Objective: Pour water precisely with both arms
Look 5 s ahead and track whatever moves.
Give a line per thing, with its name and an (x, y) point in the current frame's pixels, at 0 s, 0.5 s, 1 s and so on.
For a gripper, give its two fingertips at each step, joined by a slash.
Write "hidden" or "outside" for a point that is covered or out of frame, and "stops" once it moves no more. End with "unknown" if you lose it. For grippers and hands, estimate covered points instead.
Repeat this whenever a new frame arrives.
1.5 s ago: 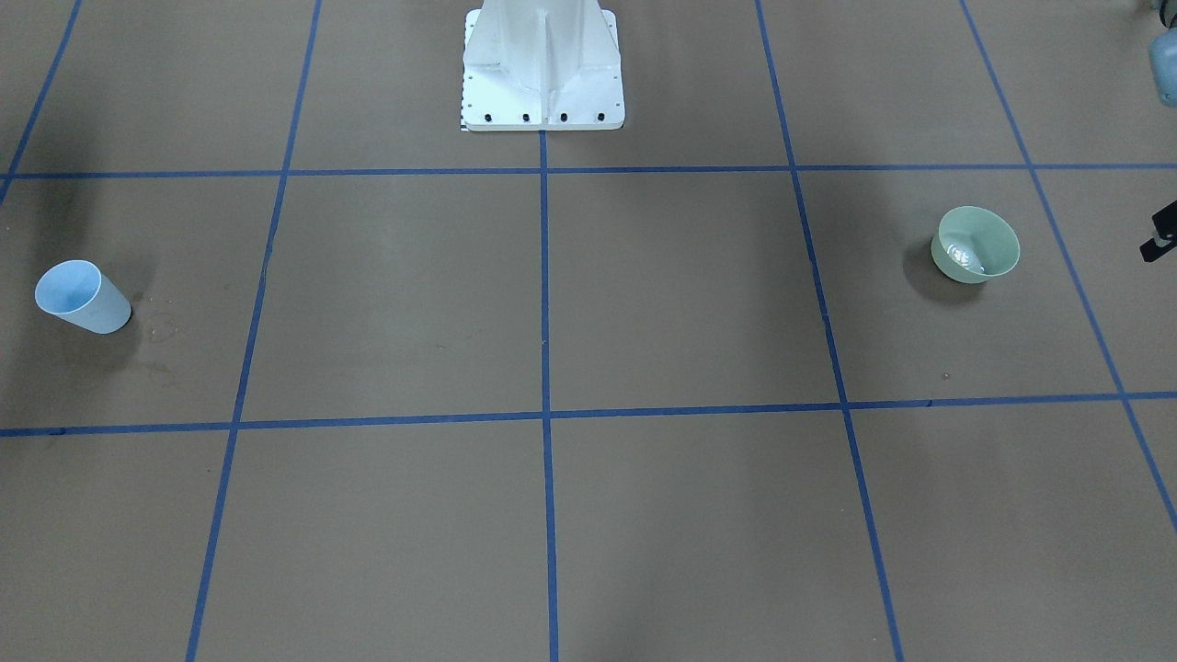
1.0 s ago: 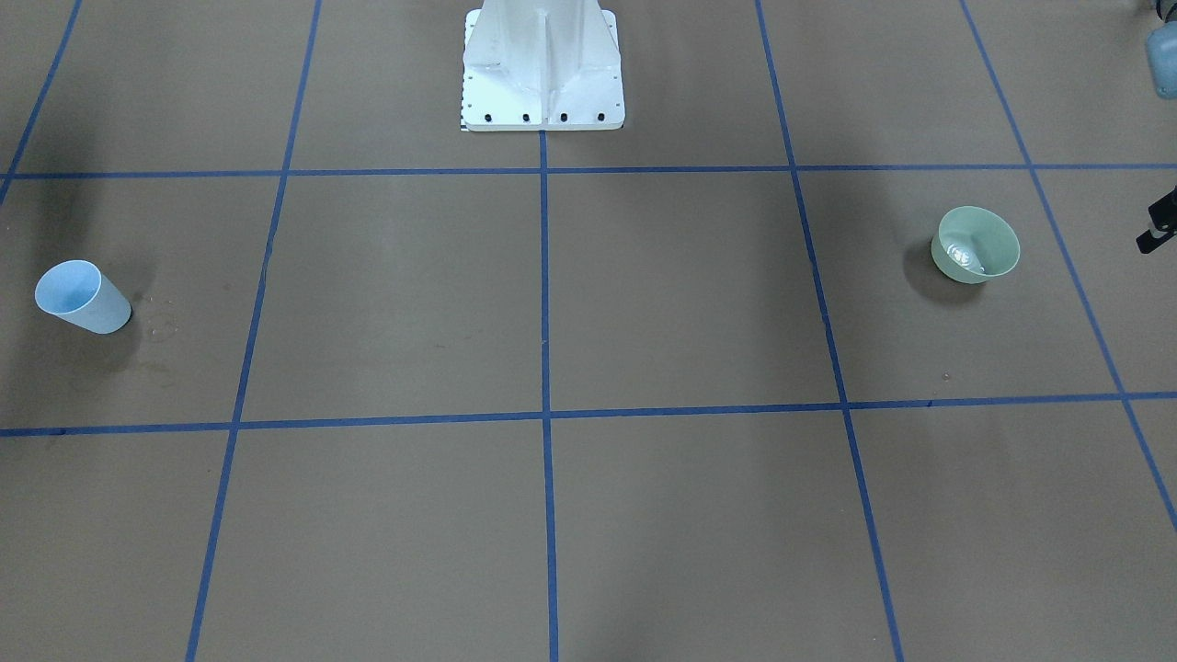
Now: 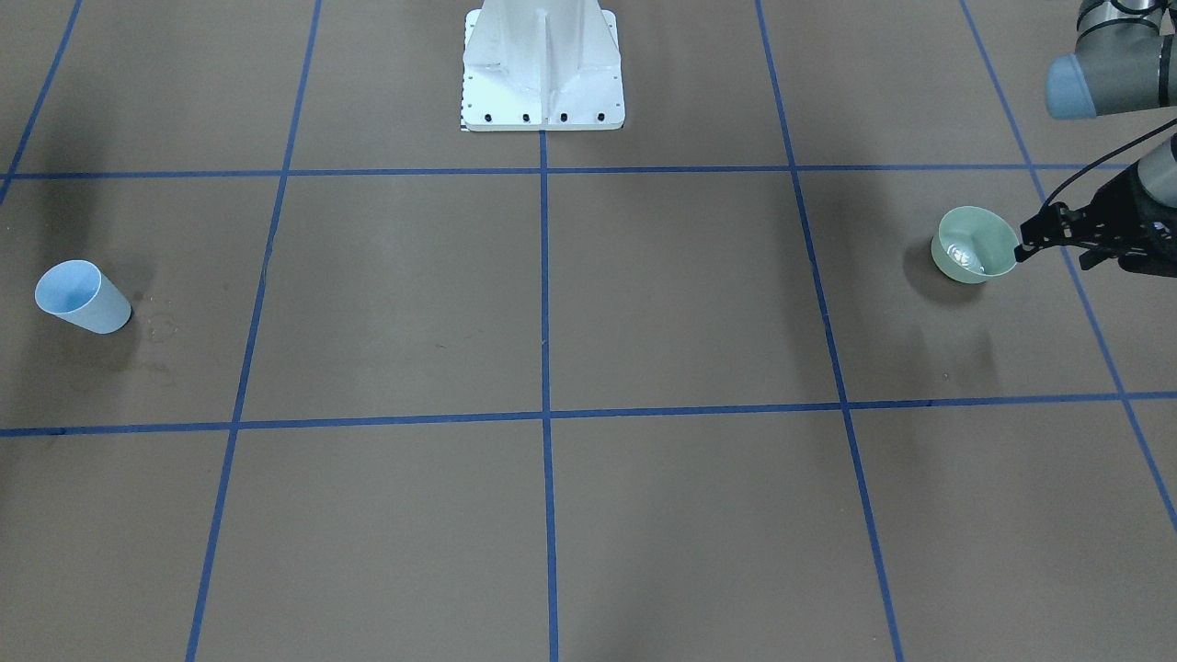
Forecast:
pale green bowl: (975, 245) (975, 245) (975, 245) (975, 245) (927, 265) (788, 273) (634, 279) (573, 284) (562, 288) (552, 293) (548, 294)
robot's left gripper: (1081, 265)/(1020, 258) (1059, 268)/(1002, 257) (1039, 266)/(984, 254) (1014, 265)/(991, 260) (962, 271)/(960, 270) (821, 293)/(820, 293) (652, 283)/(650, 283) (591, 284)/(590, 283) (587, 285)/(582, 285) (595, 284)/(562, 282) (617, 288)/(556, 284)
robot's right gripper: outside outside outside outside outside outside outside outside outside outside (28, 275)/outside

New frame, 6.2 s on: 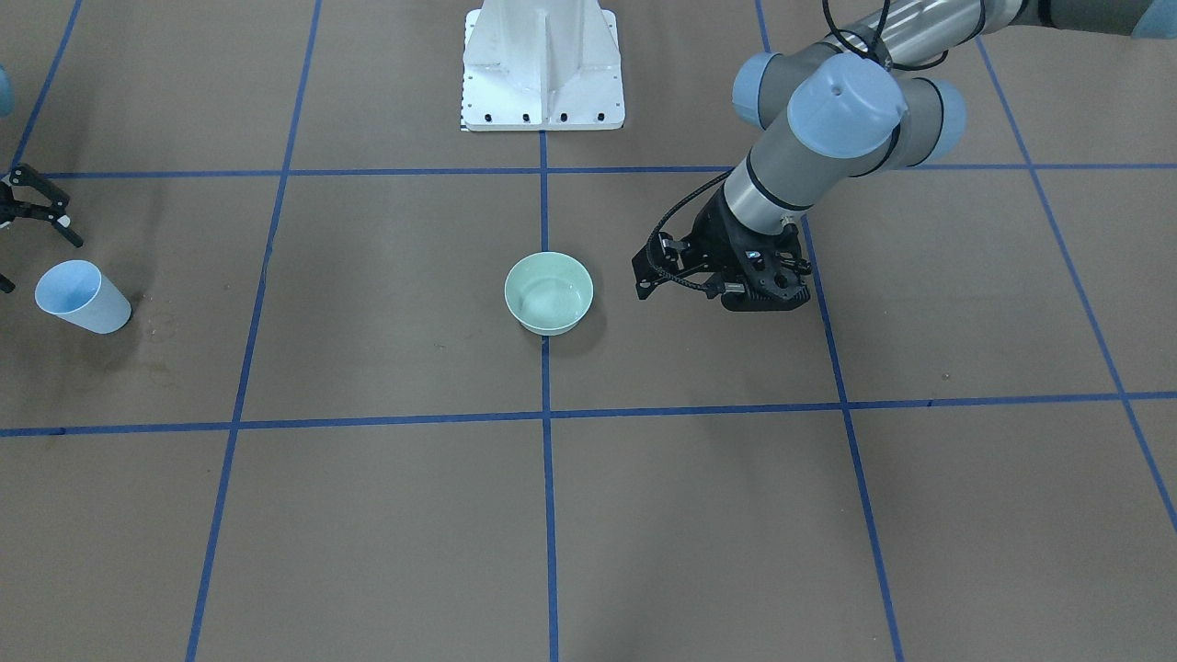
light blue cup: (83, 298) (83, 298) (83, 298) (83, 298) (83, 298) (96, 306) (139, 332) (182, 358) (270, 338) (397, 279) (458, 260)
robot's left gripper: (704, 294)/(642, 293) (704, 290)/(642, 289) (706, 286)/(643, 284) (709, 287)/(647, 286) (712, 288)/(651, 287) (712, 287)/(650, 286) (716, 288)/(654, 287) (833, 299)/(773, 296) (900, 300)/(840, 295) (921, 316)/(862, 312) (935, 326)/(875, 323)
robot's right gripper: (79, 248)/(15, 290) (93, 257)/(29, 296) (101, 264)/(38, 302) (117, 271)/(54, 308) (121, 279)/(57, 316) (122, 285)/(61, 320) (122, 293)/(76, 320) (194, 347)/(146, 375) (313, 337)/(263, 363) (440, 271)/(397, 291) (481, 247)/(445, 263)

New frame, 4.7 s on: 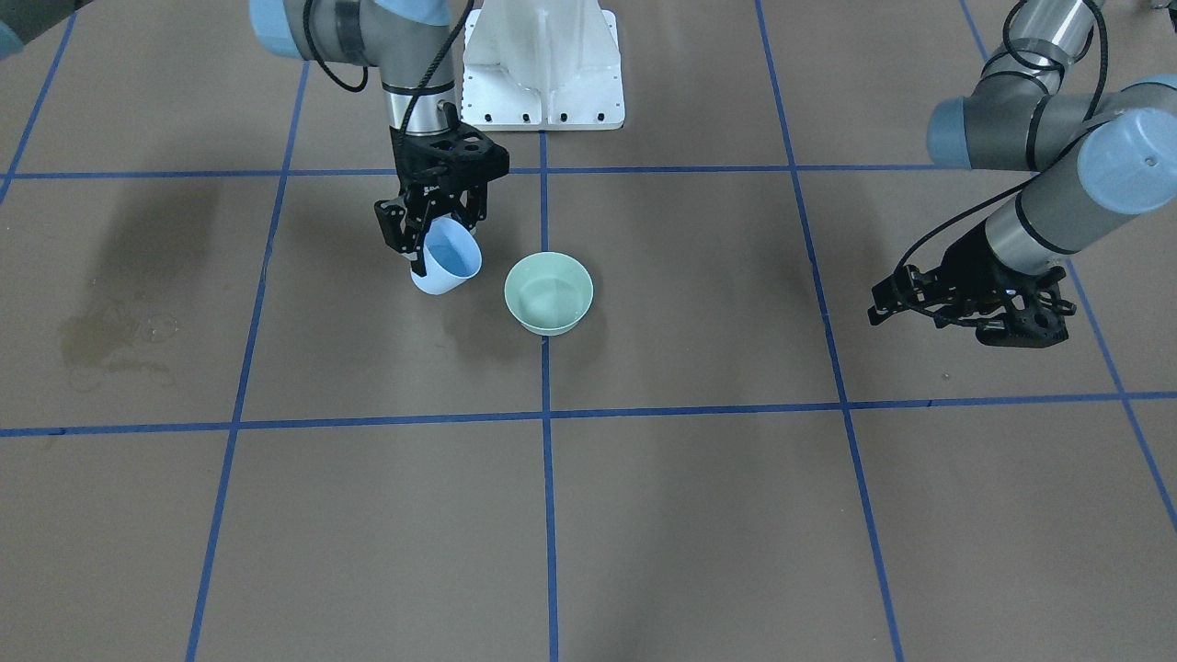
light blue cup: (447, 256) (466, 262) (484, 268) (491, 261) (497, 256) (498, 258) (499, 259) (499, 257) (500, 256) (435, 274) (325, 293)
robot's right gripper: (463, 255)/(424, 272) (488, 250)/(454, 266) (495, 261)/(469, 276) (499, 269)/(484, 281) (500, 252)/(493, 262) (505, 256)/(502, 265) (499, 258)/(497, 267) (497, 258)/(496, 267) (504, 254)/(497, 261) (460, 268)/(427, 275) (350, 321)/(292, 336)

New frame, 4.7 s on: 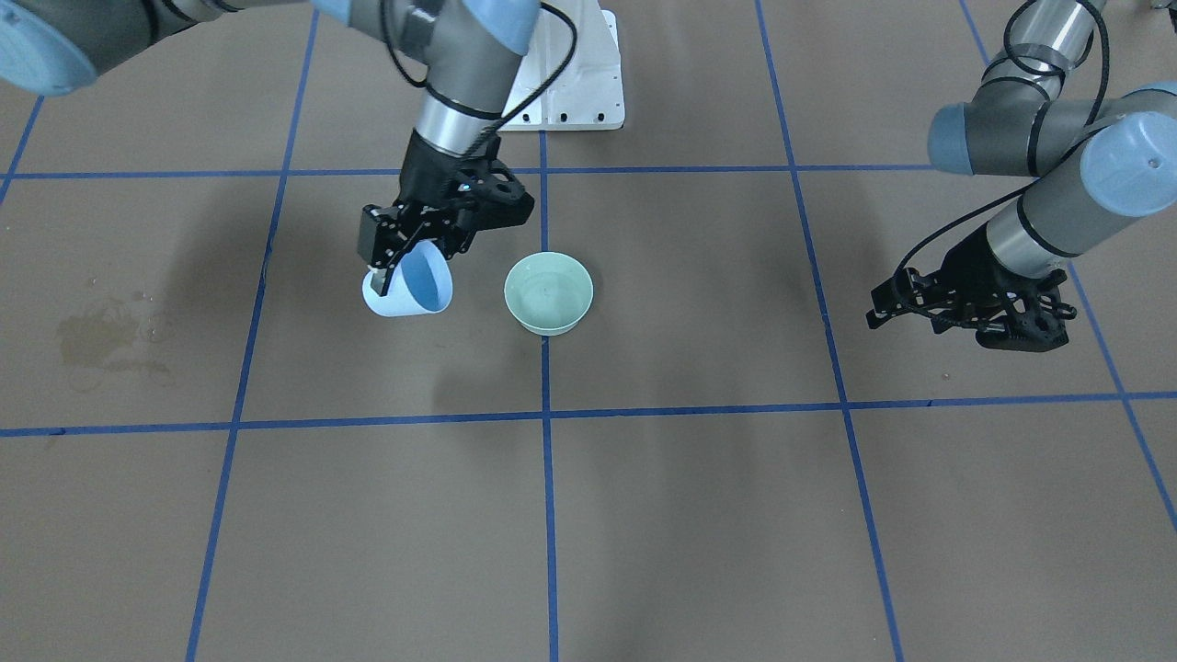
light blue cup: (408, 281) (270, 300) (132, 319) (29, 333) (44, 334) (58, 336) (71, 336) (76, 335) stops
robot's left gripper: (929, 328)/(870, 323) (929, 323)/(870, 317) (930, 313)/(871, 309) (931, 311)/(872, 306) (930, 308)/(870, 302) stops
robot's right gripper: (426, 282)/(382, 292) (274, 337)/(211, 352) (114, 340)/(51, 349) (44, 332)/outside (60, 335)/(8, 342) (86, 337)/(35, 346) (106, 338)/(56, 349) (110, 337)/(59, 348) (117, 332)/(50, 346) stops

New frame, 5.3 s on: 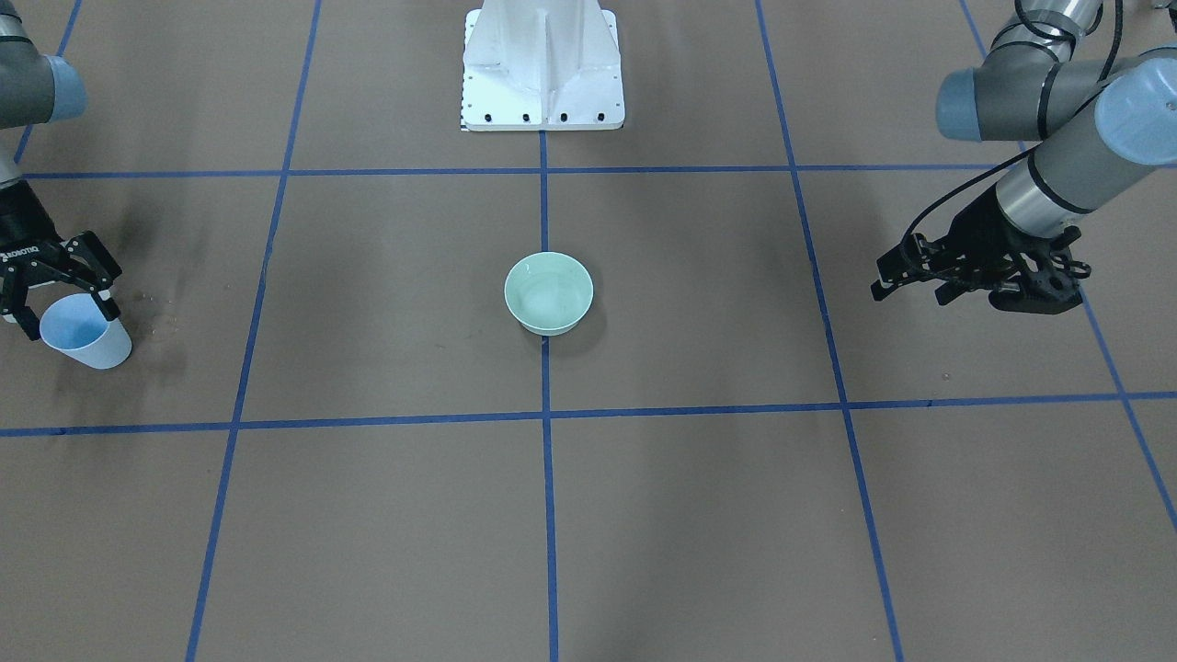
pale green bowl: (548, 294) (548, 294) (548, 294) (548, 294) (548, 294) (548, 294) (548, 294) (611, 288) (679, 281) (829, 280) (973, 280)
robot's left gripper: (933, 300)/(875, 295) (924, 302)/(865, 298) (817, 301)/(758, 300) (687, 291)/(623, 292) (631, 284)/(568, 286) (620, 289)/(564, 291) (597, 291)/(580, 292) (590, 289)/(588, 289) (721, 276)/(719, 276) (908, 270)/(907, 270) (1012, 280)/(1010, 280)
robot's right gripper: (114, 320)/(44, 338) (47, 315)/outside outside outside outside outside outside outside outside outside outside

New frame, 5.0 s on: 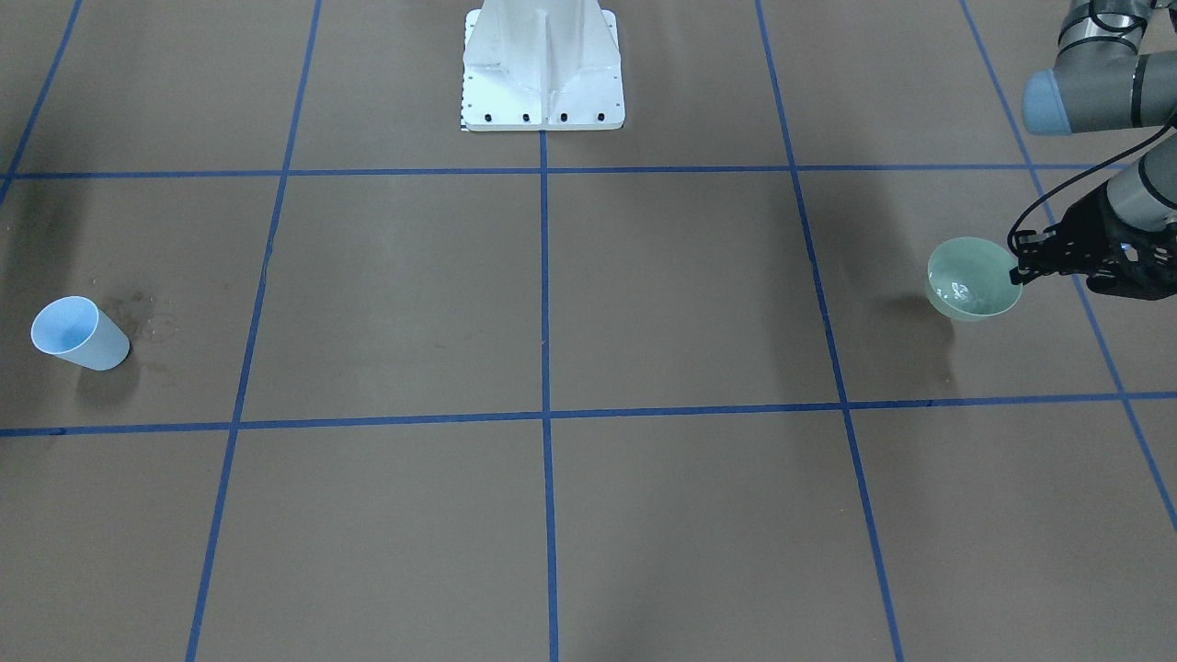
robot's left gripper: (1011, 280)/(1009, 280) (1020, 282)/(1018, 282) (1026, 285)/(1012, 284) (1076, 279)/(1013, 266) outside/(1140, 241) outside outside outside stops

